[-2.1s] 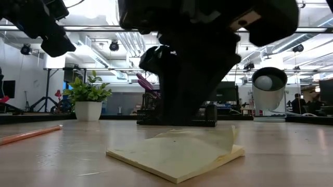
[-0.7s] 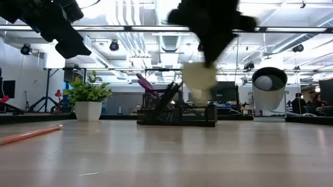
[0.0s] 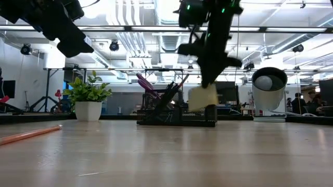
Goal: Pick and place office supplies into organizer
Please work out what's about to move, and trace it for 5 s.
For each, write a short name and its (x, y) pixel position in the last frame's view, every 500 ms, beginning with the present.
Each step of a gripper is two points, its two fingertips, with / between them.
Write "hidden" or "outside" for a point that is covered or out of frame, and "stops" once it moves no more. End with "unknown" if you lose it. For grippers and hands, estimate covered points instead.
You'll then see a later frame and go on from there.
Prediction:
yellow sticky note pad: (202, 98) (200, 108) (197, 117) stops
orange pencil: (28, 135) (28, 135) (28, 135) (42, 134) (59, 134) (75, 133) (105, 108) (135, 83) (151, 79) (157, 89) (159, 91)
robot's left gripper: (92, 42)/(85, 29) (92, 46)/(85, 33) (89, 56)/(72, 48) (83, 104)/(57, 106) (78, 124)/(61, 126) (66, 130)/(65, 130) (105, 63)/(105, 63) (132, 40)/(132, 40) (142, 58)/(142, 58) (157, 61)/(154, 63) (156, 43)/(152, 52)
robot's right gripper: (205, 89)/(205, 89) (203, 108)/(203, 108) (196, 85)/(197, 84) (225, 67)/(214, 66) (224, 66)/(215, 66) (223, 66)/(215, 66) (218, 61)/(220, 62) (219, 55)/(224, 58) (221, 55)/(224, 57) (218, 55)/(221, 56) (220, 61)/(219, 60)

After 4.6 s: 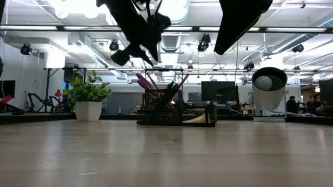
robot's left gripper: (158, 55)/(155, 58) (156, 42)/(151, 52) (148, 11)/(145, 5) outside outside outside outside (96, 4)/outside (90, 25)/(79, 7) (84, 36)/(75, 19) (87, 40)/(79, 25)
robot's right gripper: (216, 55)/(219, 55) (222, 63)/(221, 63) (211, 62)/(211, 69) (156, 6)/(162, 19) outside outside outside outside outside/(268, 5) (290, 2)/(275, 18) outside/(276, 13)

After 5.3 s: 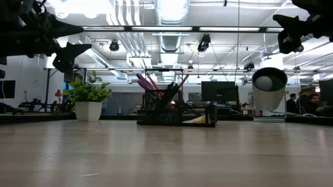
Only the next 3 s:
robot's left gripper: (88, 44)/(81, 29) (90, 48)/(83, 33) (90, 50)/(84, 35) stops

